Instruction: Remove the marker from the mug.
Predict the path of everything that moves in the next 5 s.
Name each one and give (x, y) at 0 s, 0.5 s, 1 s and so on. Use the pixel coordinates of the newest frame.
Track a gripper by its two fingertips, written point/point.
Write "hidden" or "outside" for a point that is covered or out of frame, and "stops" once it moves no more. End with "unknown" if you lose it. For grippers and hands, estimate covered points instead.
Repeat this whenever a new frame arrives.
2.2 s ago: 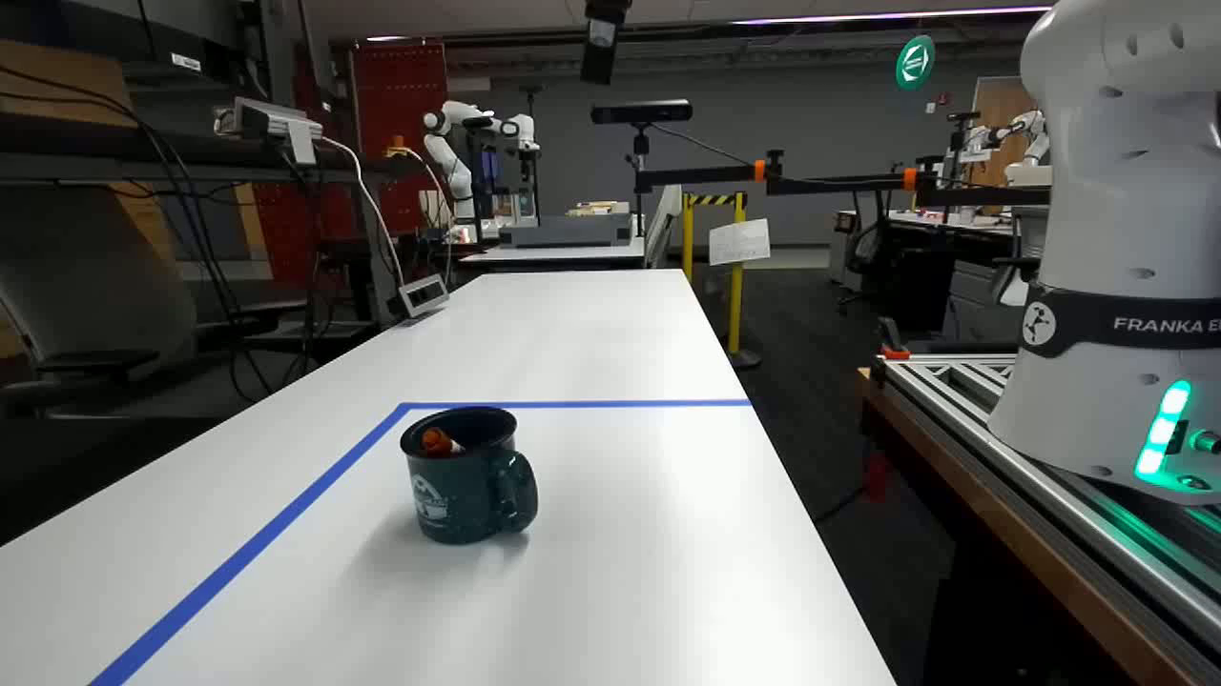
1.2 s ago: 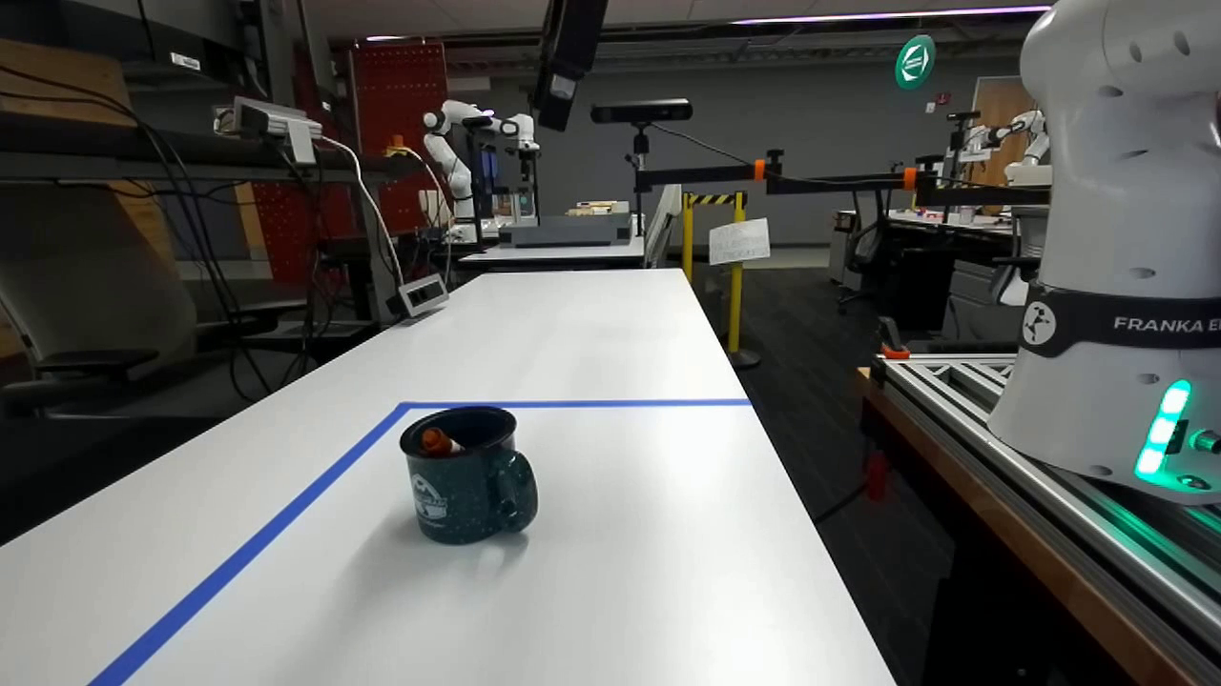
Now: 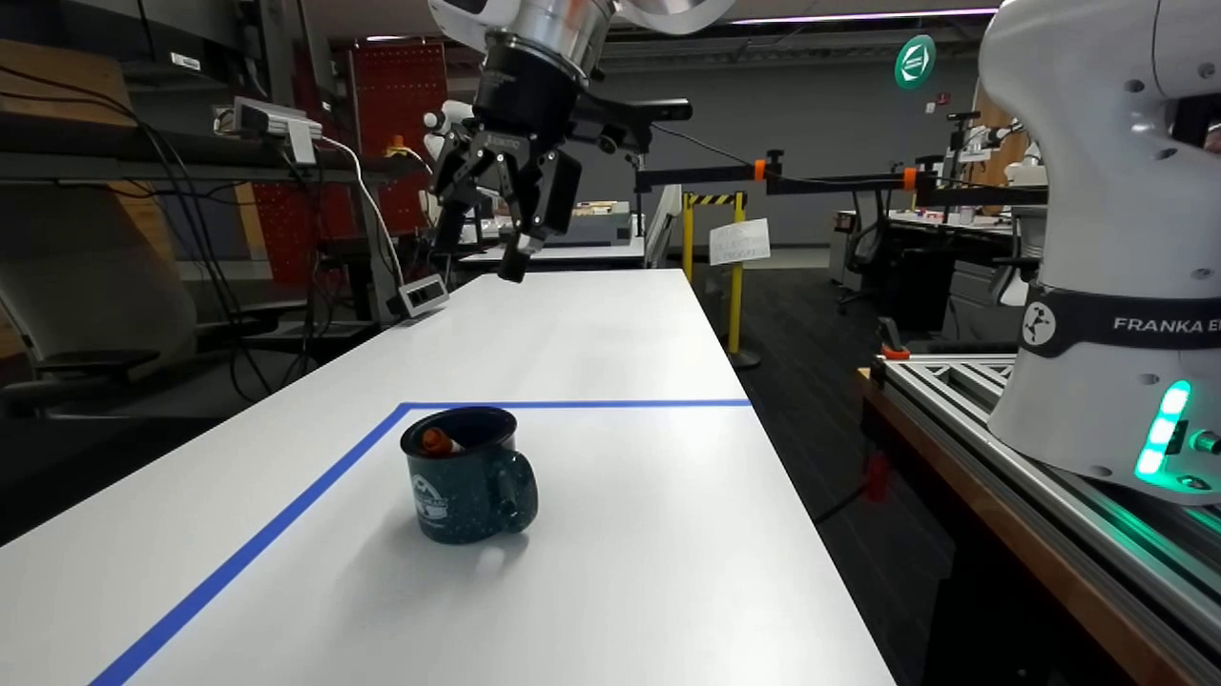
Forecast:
gripper: (443, 255)/(507, 281) (445, 293)/(511, 314) (427, 351)/(491, 374) (403, 372)/(471, 397) (400, 384)/(479, 406) (406, 401)/(492, 415) (403, 407)/(490, 420) (408, 411)/(494, 424) (415, 418)/(495, 429) (425, 425)/(481, 434) (423, 435)/(478, 444)

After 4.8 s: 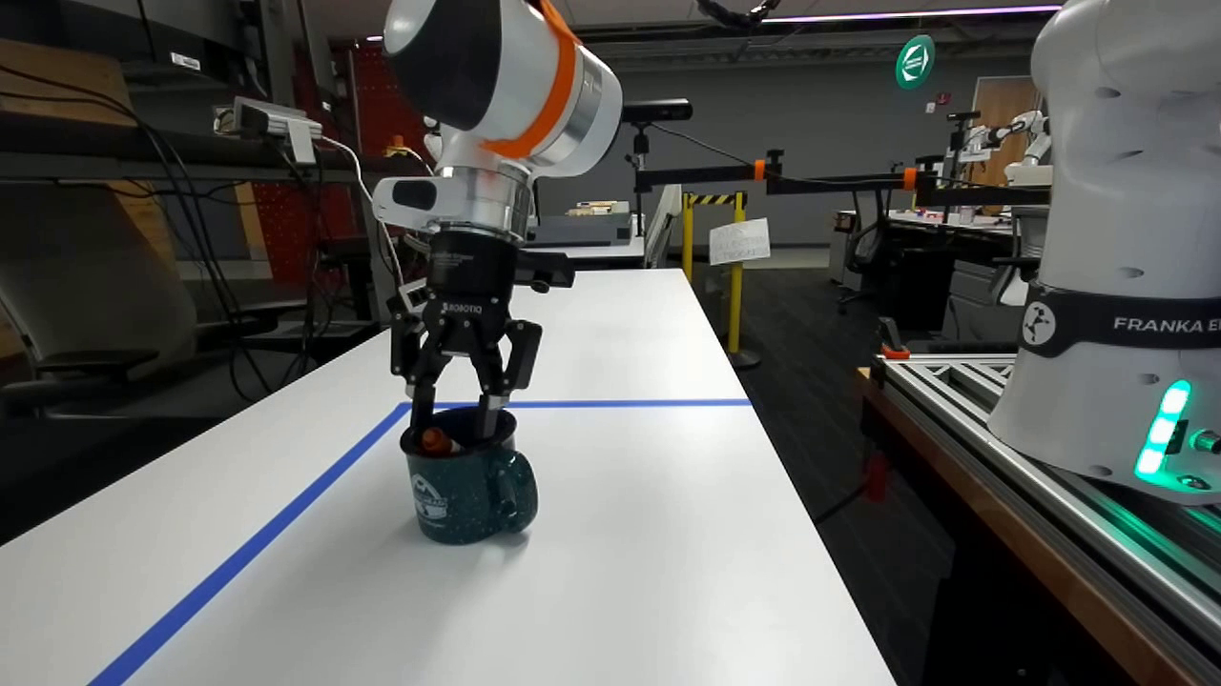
red-capped marker: (458, 463) (456, 463) (454, 463) (450, 436) (446, 410) (497, 411) (547, 412) (586, 425) (579, 482) (563, 524) (552, 540)
gripper: (424, 429)/(485, 438) (422, 442)/(468, 449) (426, 458)/(464, 464) (429, 466)/(446, 469) (426, 420)/(444, 422) (468, 384)/(487, 386) (553, 409)/(573, 408) (581, 438)/(602, 437) (570, 499)/(592, 498) (551, 544)/(573, 543) (542, 564)/(564, 562)

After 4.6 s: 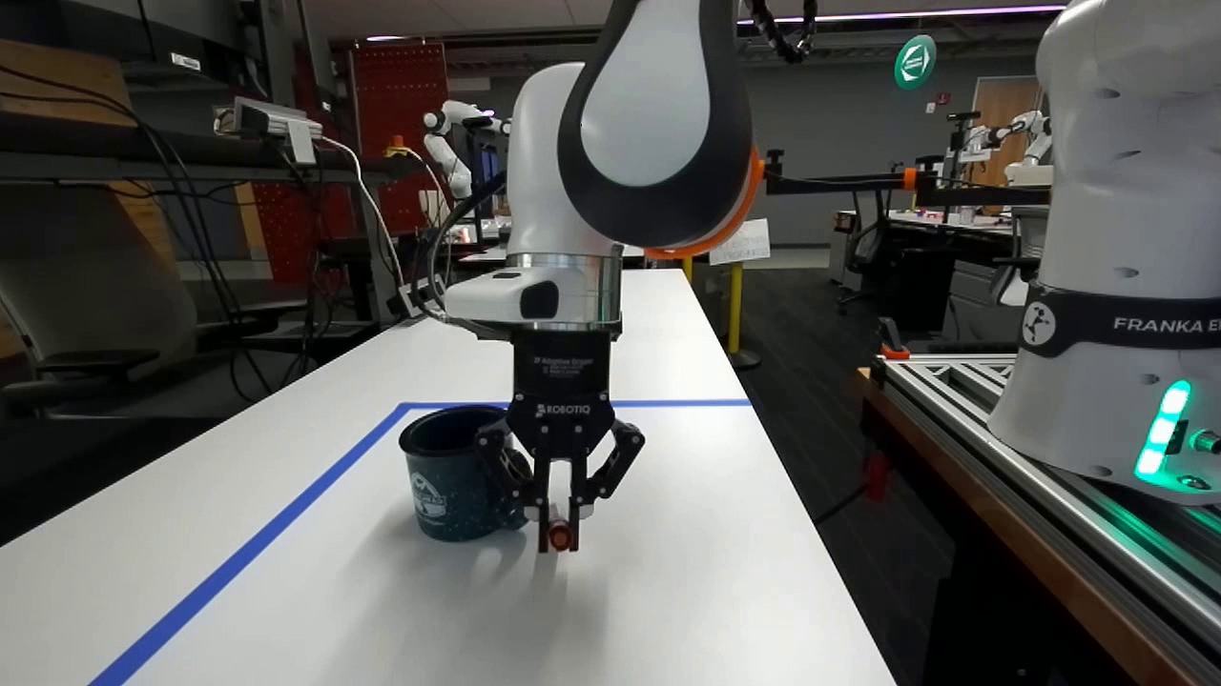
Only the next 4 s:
red-capped marker: (559, 532) (550, 542) (541, 553) stops
gripper: (547, 548)/(570, 547) (541, 566)/(564, 563) (522, 567)/(578, 561) (486, 545)/(597, 534) (494, 495)/(601, 476) (481, 431)/(582, 413) (484, 388)/(594, 385) (499, 366)/(613, 367) (505, 354)/(615, 357)

